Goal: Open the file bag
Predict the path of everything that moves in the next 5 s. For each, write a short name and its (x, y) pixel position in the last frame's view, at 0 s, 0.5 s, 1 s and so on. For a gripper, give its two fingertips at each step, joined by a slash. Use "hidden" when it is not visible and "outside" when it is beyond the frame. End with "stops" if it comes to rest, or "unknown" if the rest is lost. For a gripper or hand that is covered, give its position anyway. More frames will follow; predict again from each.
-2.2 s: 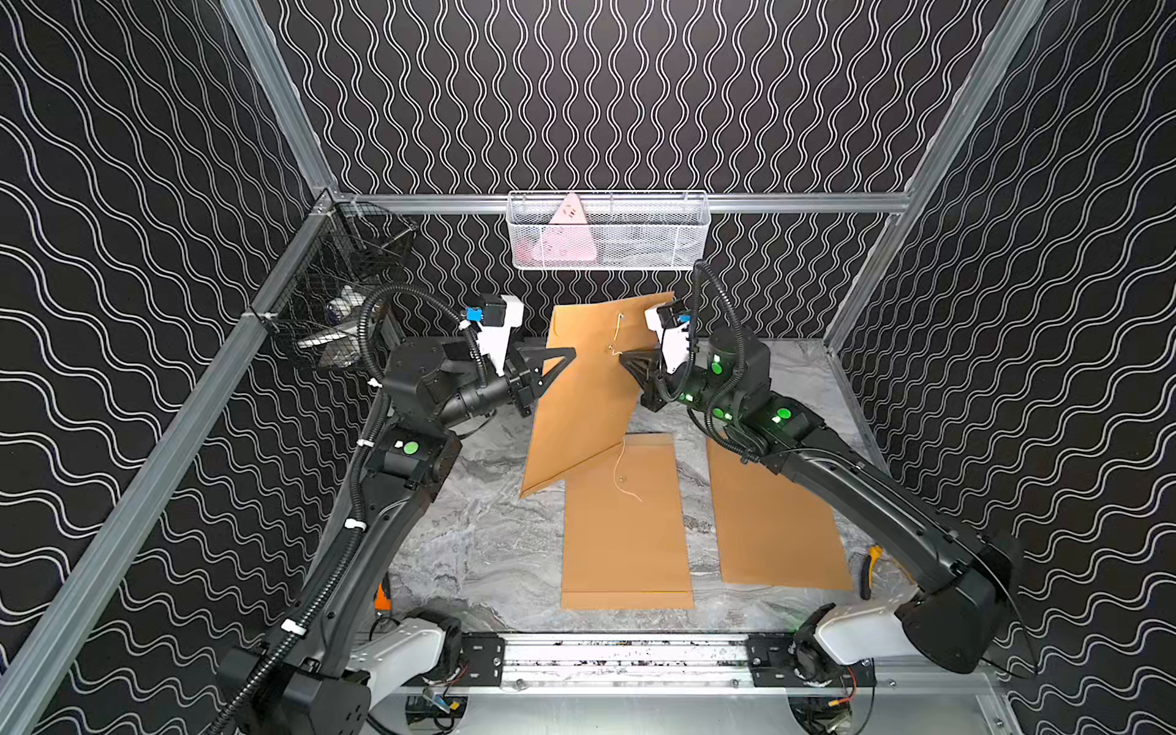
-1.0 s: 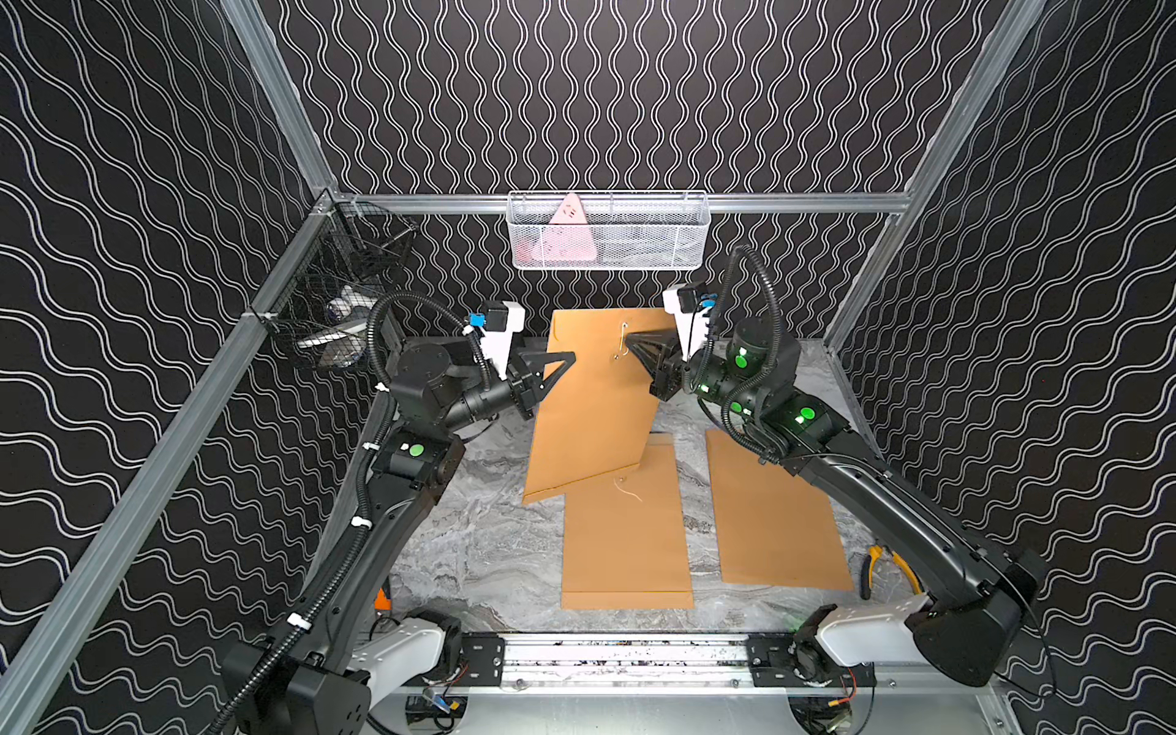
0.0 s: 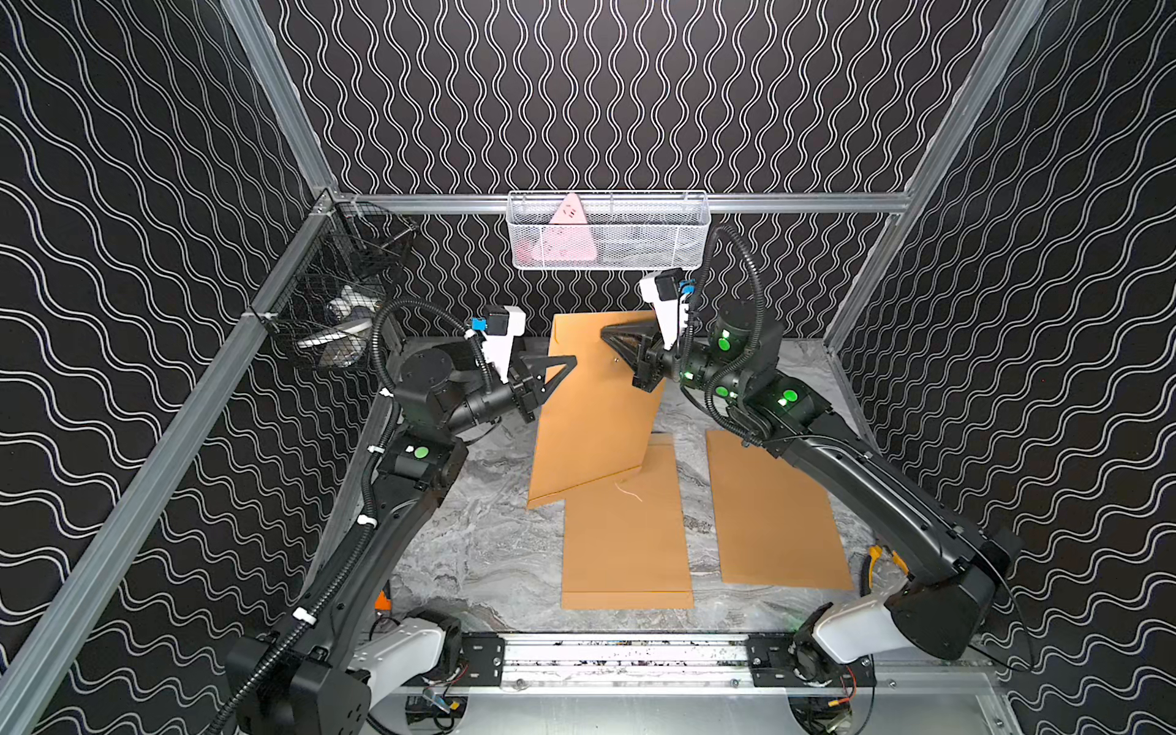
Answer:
robot's right gripper: (602, 333)/(603, 333) (626, 346)/(631, 342) (639, 366)/(651, 358) (626, 366)/(639, 355) (619, 363)/(630, 350) (615, 367)/(625, 355) (617, 362)/(624, 355) (622, 358)/(623, 357) (628, 362)/(628, 362) (622, 393)/(622, 393) (629, 397)/(636, 386)

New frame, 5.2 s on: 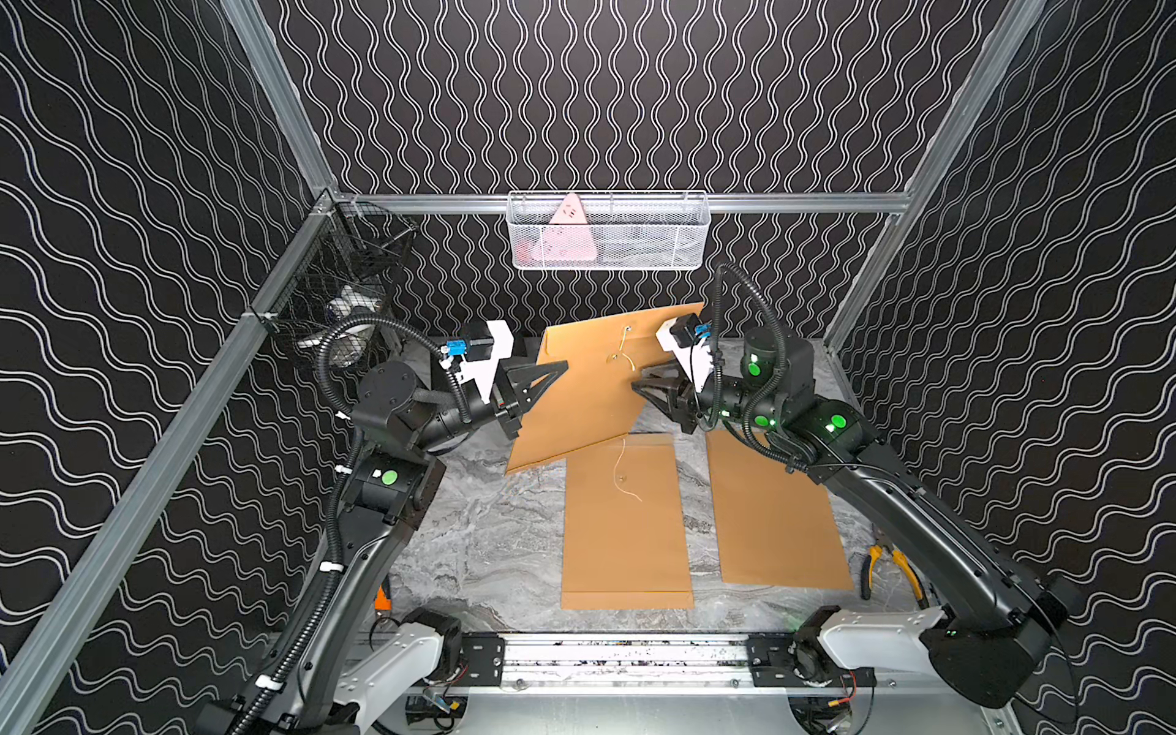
robot's right gripper: (632, 385)/(641, 373) (622, 375)/(629, 363) (623, 367)/(624, 366) (633, 362)/(633, 362) (618, 364)/(618, 364) (596, 373)/(596, 372) (598, 398)/(598, 398) (623, 377)/(624, 376) (645, 340)/(646, 340) (630, 337)/(631, 336) (596, 346)/(596, 346)

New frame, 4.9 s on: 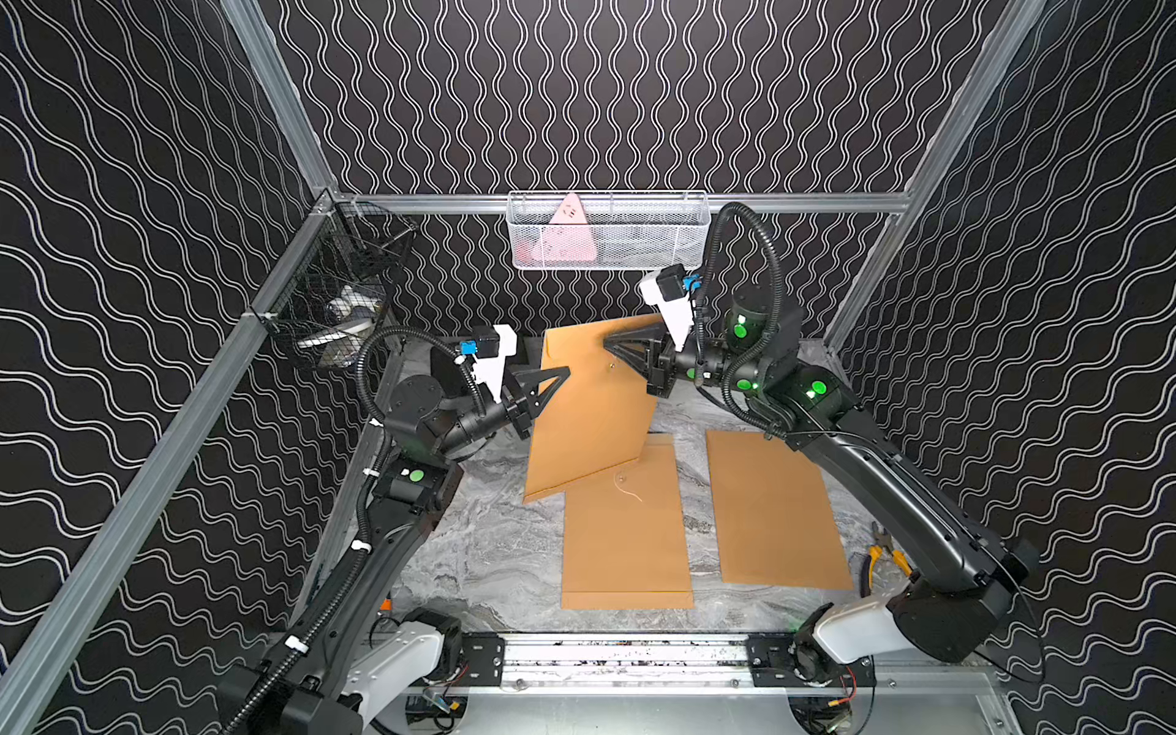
brown string-tie file bag: (599, 399) (599, 391) (598, 372) (591, 357) (590, 364) (590, 375) (590, 386) (590, 395) (593, 397) (595, 399) (595, 381)
robot's left gripper: (568, 370)/(568, 370) (569, 367)/(569, 368) (566, 340)/(566, 341) (559, 331)/(560, 332) (556, 339)/(557, 340) (556, 349)/(557, 349) (559, 360)/(560, 361) (562, 365)/(562, 366) (564, 368)/(564, 369) (565, 367)/(566, 368) (561, 348)/(562, 349)
robot's right gripper: (604, 342)/(605, 342) (584, 356)/(584, 356) (579, 384)/(580, 384) (594, 403)/(594, 402) (641, 368)/(642, 368) (673, 336)/(673, 336) (668, 319)/(669, 318) (652, 313)/(653, 313) (608, 320)/(608, 319) (575, 327)/(576, 327) (572, 358)/(573, 357)

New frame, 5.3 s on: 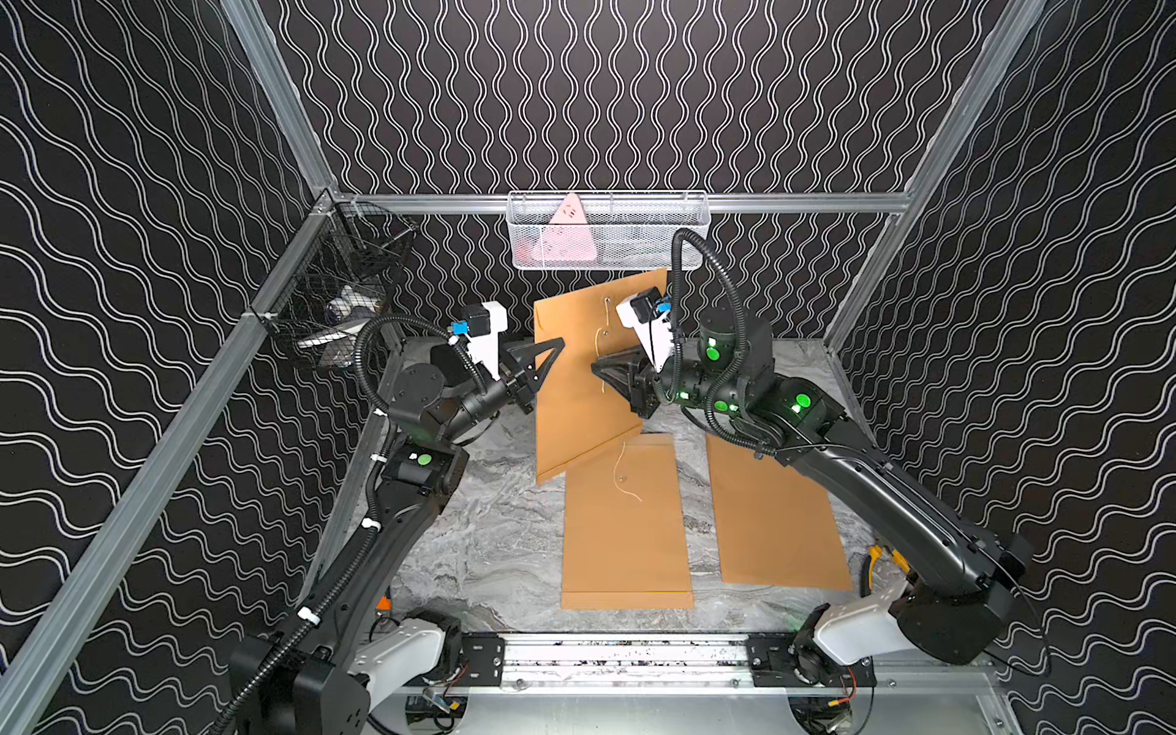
robot's right gripper: (592, 367)/(596, 363) (599, 372)/(612, 360) (584, 368)/(594, 354) (584, 363)/(585, 362) (578, 377)/(579, 376) (604, 367)/(605, 366) (645, 335)/(646, 334) (663, 323)/(665, 322) (664, 349)/(679, 339) (701, 369)/(726, 361) (706, 369)/(728, 361)

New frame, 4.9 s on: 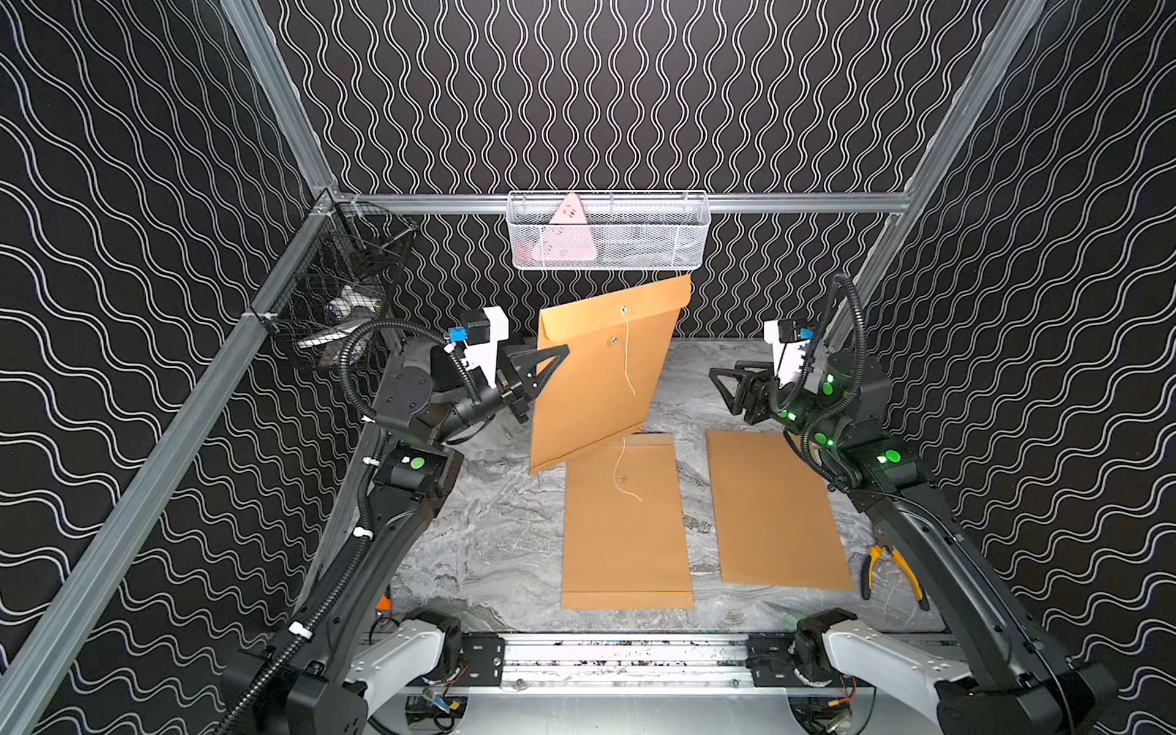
brown string-tie file bag: (603, 367) (610, 379) (613, 388) (618, 395) (619, 393) (621, 390) (628, 410) (628, 410) (634, 408) (632, 405) (632, 391)
robot's left gripper: (566, 347)/(566, 348) (569, 358)/(569, 359) (571, 368)/(572, 369) (576, 373)/(577, 374) (579, 377)/(580, 378) (579, 377)/(579, 378) (576, 376)/(577, 377) (572, 361)/(579, 373) (578, 334)/(584, 346) (580, 338)/(580, 338) (575, 324)/(575, 324)
robot's right gripper: (711, 371)/(735, 365) (688, 352)/(705, 344) (683, 337)/(698, 327) (681, 329)/(693, 313) (680, 329)/(689, 314) (685, 329)/(689, 321) (686, 332)/(687, 330) (686, 334)/(686, 334) (684, 338)/(685, 338) (683, 341)/(683, 340) (679, 365)/(685, 350)

